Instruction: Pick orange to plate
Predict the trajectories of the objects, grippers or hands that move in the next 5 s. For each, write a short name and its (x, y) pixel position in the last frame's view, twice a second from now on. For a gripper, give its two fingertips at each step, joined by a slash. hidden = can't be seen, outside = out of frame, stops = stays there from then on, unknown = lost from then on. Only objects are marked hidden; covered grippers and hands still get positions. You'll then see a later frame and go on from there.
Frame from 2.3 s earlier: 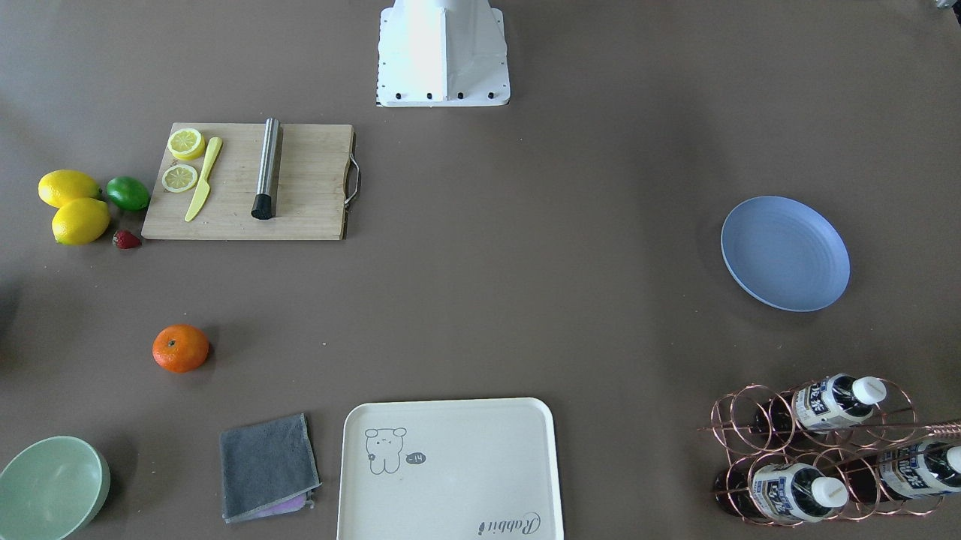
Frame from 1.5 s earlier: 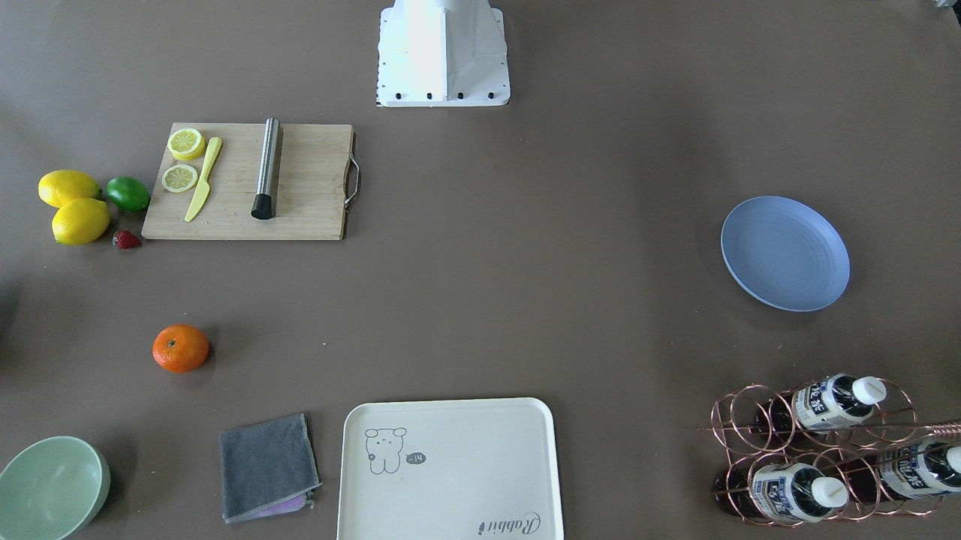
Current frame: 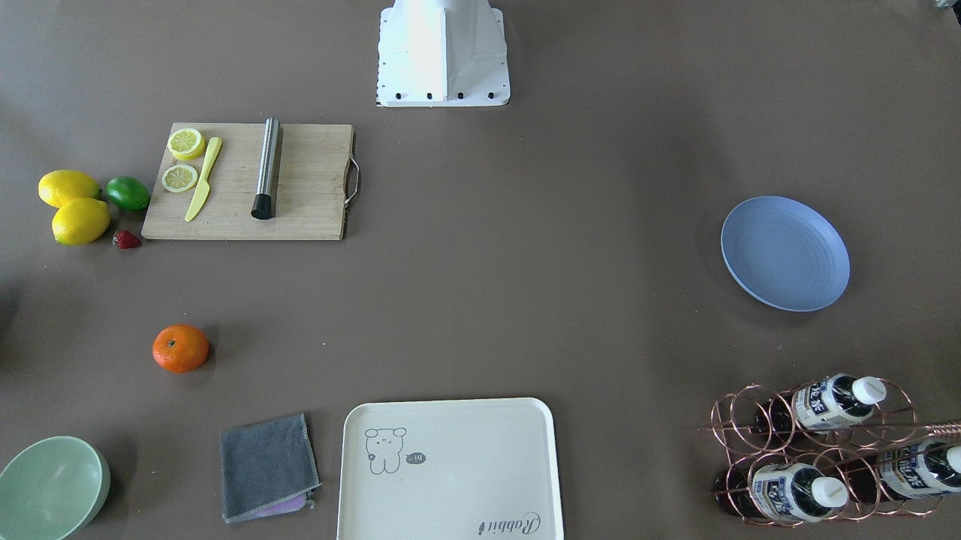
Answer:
blue plate: (785, 253) (785, 253) (785, 253) (785, 253) (785, 253) (785, 253) (785, 253) (785, 253) (781, 251) (770, 244) (759, 238)
robot's left gripper: outside outside outside outside outside/(923, 231) (902, 258)/(855, 245) (880, 259)/(841, 248) (862, 259)/(835, 251) (852, 258)/(835, 253) (836, 249)/(834, 248) (824, 244)/(823, 244)
robot's right gripper: outside outside outside outside outside outside (43, 254)/outside stops

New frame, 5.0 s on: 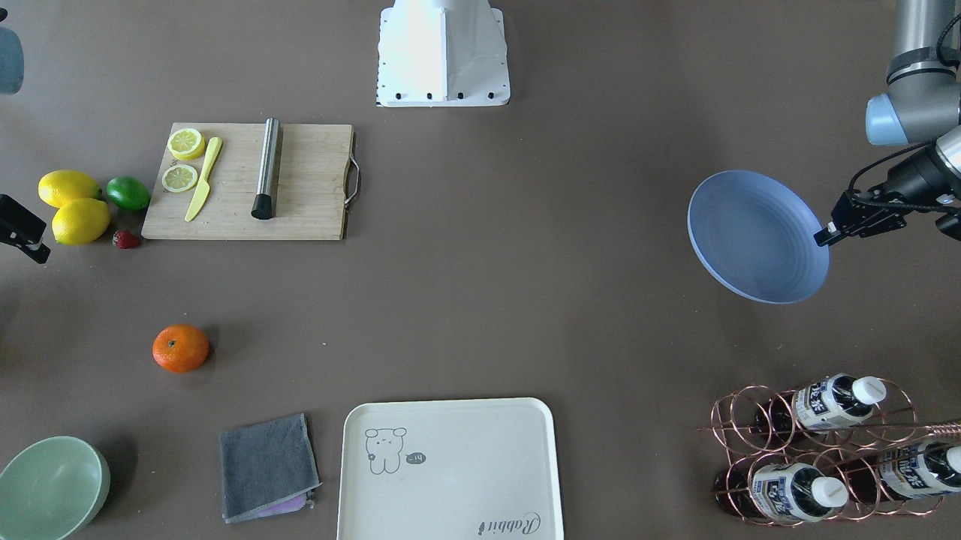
blue plate: (758, 237) (627, 245) (495, 253) (447, 264) (437, 268) stops
robot's left gripper: (817, 243)/(816, 243) (676, 248)/(675, 248) (552, 253)/(550, 252) (511, 260)/(509, 260) (518, 264)/(498, 262) (671, 268)/(620, 260) (895, 250)/(837, 233) outside outside outside outside
robot's right gripper: (43, 258)/outside (44, 258)/outside (45, 260)/outside (47, 260)/outside (48, 260)/outside (59, 261)/outside (112, 285)/(45, 288) (166, 313)/(102, 315) (195, 344)/(134, 347) (206, 345)/(146, 349) (208, 346)/(152, 349)

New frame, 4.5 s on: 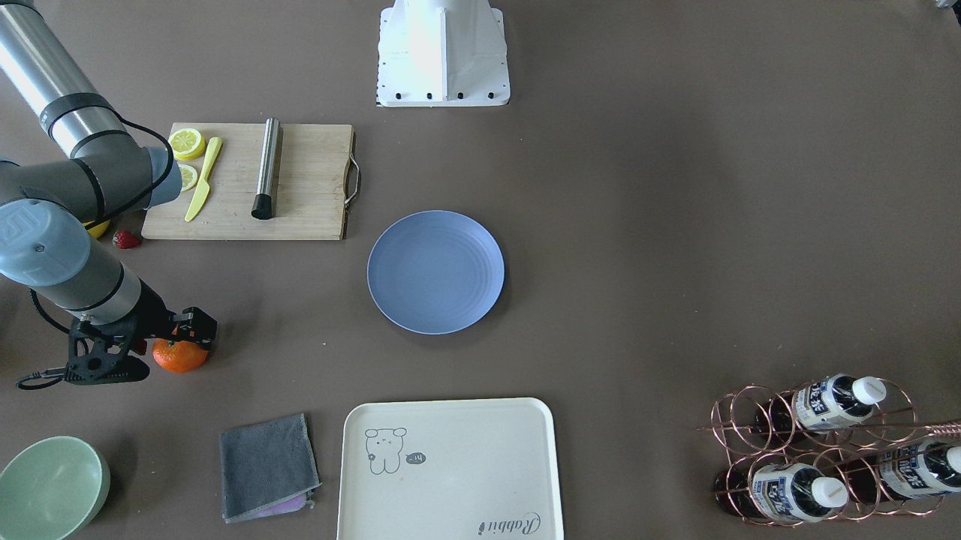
orange: (180, 348) (180, 348) (264, 320) (357, 289) (434, 264) (440, 267) stops
robot's right gripper: (206, 345)/(146, 349) (208, 346)/(152, 349) (245, 343)/(199, 341) (392, 296)/(350, 285) (458, 271)/(420, 259) (460, 272)/(419, 260) (446, 286)/(392, 273) (301, 311)/(238, 305) (57, 297)/outside outside outside

